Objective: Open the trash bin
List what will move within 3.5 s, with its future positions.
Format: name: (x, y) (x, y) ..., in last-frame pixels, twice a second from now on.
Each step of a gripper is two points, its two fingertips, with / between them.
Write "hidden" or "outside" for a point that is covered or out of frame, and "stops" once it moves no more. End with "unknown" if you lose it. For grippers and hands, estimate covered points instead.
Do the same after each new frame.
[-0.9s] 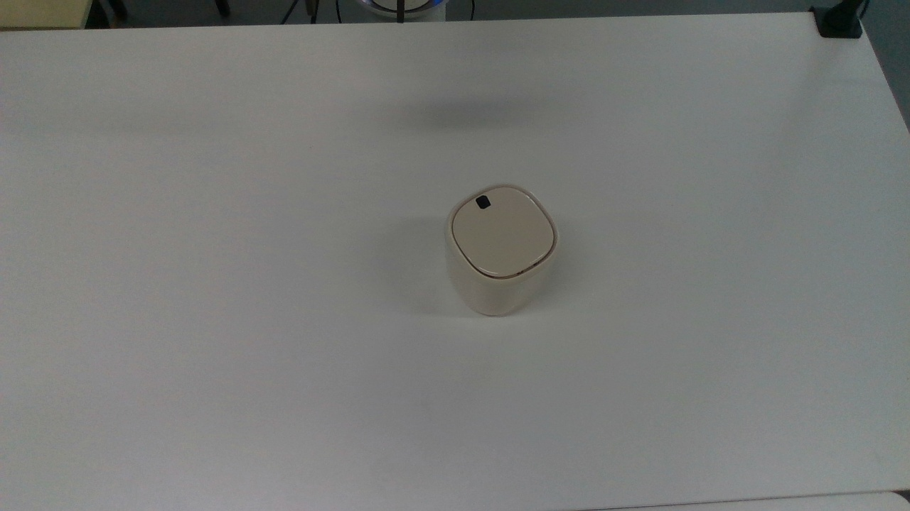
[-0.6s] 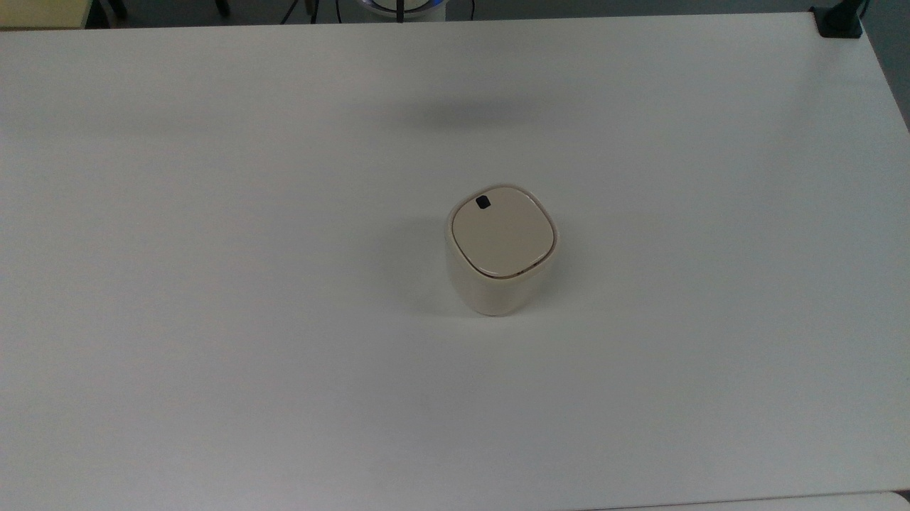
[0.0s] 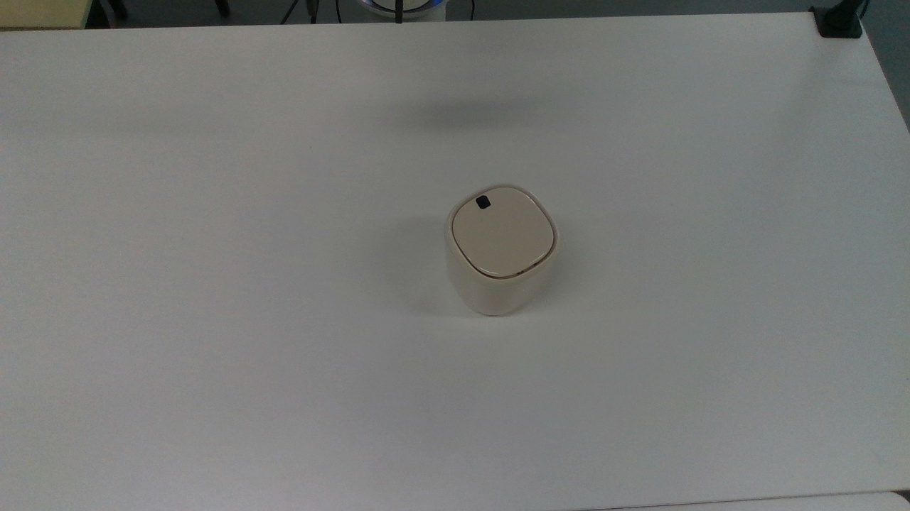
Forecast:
gripper: (320, 14)/(398, 21) (351, 28)/(369, 29) (371, 61)/(372, 61) (436, 154)/(437, 154) (477, 209)/(478, 209) (482, 215)/(483, 214) (456, 168)/(459, 168) (367, 64)/(374, 65)

